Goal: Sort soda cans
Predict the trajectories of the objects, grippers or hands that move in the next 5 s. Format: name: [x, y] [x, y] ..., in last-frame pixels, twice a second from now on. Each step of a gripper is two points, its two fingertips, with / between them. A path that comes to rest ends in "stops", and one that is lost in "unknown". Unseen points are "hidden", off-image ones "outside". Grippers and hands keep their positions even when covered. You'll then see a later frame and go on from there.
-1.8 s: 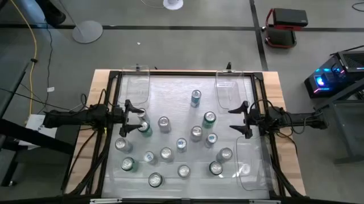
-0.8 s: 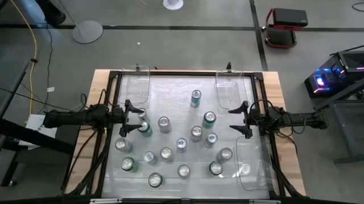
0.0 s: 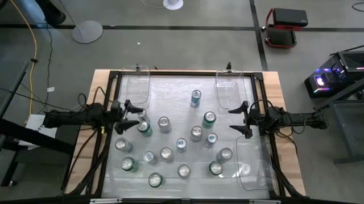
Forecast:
slim silver soda can: [143, 116] [143, 116] [143, 116] [143, 116] [143, 116] [143, 116] [143, 116] [143, 116] [147, 102] [138, 86] [139, 94]
robot's left gripper: [143, 111]/[140, 122] [141, 119]/[133, 129] [123, 113]/[110, 125] [136, 93]/[142, 103] [140, 104]/[147, 114] [136, 105]/[145, 114] [137, 108]/[146, 116] [138, 111]/[144, 117] [140, 97]/[147, 102] [129, 76]/[137, 80] [135, 89]/[142, 93]

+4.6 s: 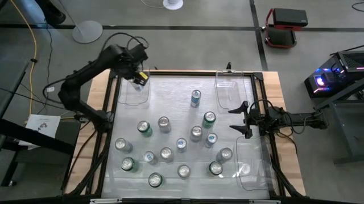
slim silver soda can: [136, 83] [139, 96] [141, 99] stops
robot's left gripper: [130, 78]/[138, 82] [136, 89]/[143, 94] [138, 93]/[145, 97] [138, 94]/[147, 100] [132, 90]/[141, 95] [150, 95]/[155, 103] [181, 124]/[182, 138] [188, 136]/[185, 149] [187, 133]/[185, 146] [185, 136]/[183, 149] [184, 132]/[182, 144]

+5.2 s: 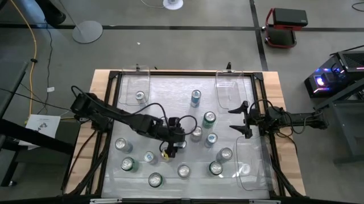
slim blue and silver can: [181, 145] [181, 145] [181, 145] [181, 145] [181, 145] [181, 145] [181, 145] [181, 130] [154, 103] [132, 94] [126, 95]
robot's left gripper: [184, 134]/[182, 147] [184, 134]/[182, 146] [183, 133]/[182, 147] [183, 135]/[182, 148] [182, 138]/[182, 151] [182, 138]/[182, 150] [183, 138]/[183, 148] [184, 125]/[184, 136] [153, 92]/[157, 102] [128, 87]/[134, 95] [120, 87]/[126, 94]

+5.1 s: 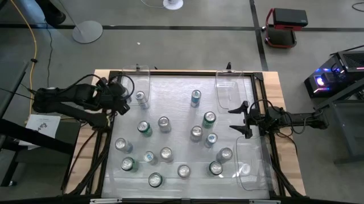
slim blue and silver can: [126, 95] [128, 95] [130, 96] [132, 98] stops
robot's left gripper: [121, 88]/[127, 95] [123, 85]/[128, 92] [127, 88]/[132, 95] [129, 90]/[133, 97] [129, 91]/[134, 98] [129, 91]/[134, 98] [128, 88]/[133, 98] [128, 78]/[135, 87] [144, 90]/[148, 100] [151, 103]/[156, 114] [150, 94]/[156, 105]
robot's right gripper: [229, 126]/[228, 113] [229, 126]/[228, 113] [229, 126]/[228, 113] [229, 126]/[228, 113] [229, 126]/[228, 113] [229, 126]/[228, 113] [229, 126]/[228, 113] [229, 126]/[228, 113] [229, 126]/[228, 113] [232, 123]/[230, 110] [248, 113]/[248, 97]

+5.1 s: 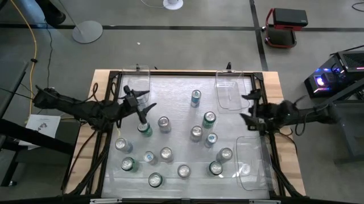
slim blue and silver can: [196, 99] [196, 99] [196, 99] [196, 99] [196, 99] [196, 99] [177, 97] [171, 99] stops
robot's left gripper: [150, 91]/[156, 102] [153, 94]/[159, 103] [156, 97]/[162, 106] [157, 99]/[164, 108] [157, 99]/[164, 108] [157, 99]/[164, 108] [158, 98]/[164, 107] [158, 98]/[165, 107] [158, 98]/[165, 107] [158, 99]/[164, 108] [169, 93]/[173, 104]
robot's right gripper: [238, 114]/[239, 97] [198, 115]/[198, 99] [196, 90]/[200, 77] [194, 94]/[196, 82] [195, 100]/[195, 88] [193, 101]/[193, 92] [176, 97]/[177, 90] [167, 101]/[169, 94] [164, 101]/[165, 90] [180, 91]/[182, 79] [200, 102]/[203, 91]

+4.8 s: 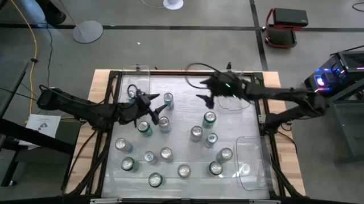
slim blue and silver can: [169, 101] [169, 101] [169, 101] [169, 101] [169, 95] [144, 79] [131, 81] [131, 86] [131, 88] stops
robot's left gripper: [161, 94]/[167, 104] [168, 89]/[171, 99] [168, 91]/[172, 100] [168, 91]/[172, 100] [169, 86]/[172, 93] [138, 67]/[144, 75] [126, 73]/[133, 77] [127, 78]/[134, 81] [127, 81]/[134, 85] [128, 82]/[136, 86] [129, 71]/[138, 76]
robot's right gripper: [196, 96]/[199, 84] [202, 103]/[206, 92] [202, 102]/[206, 92] [202, 102]/[206, 92] stops

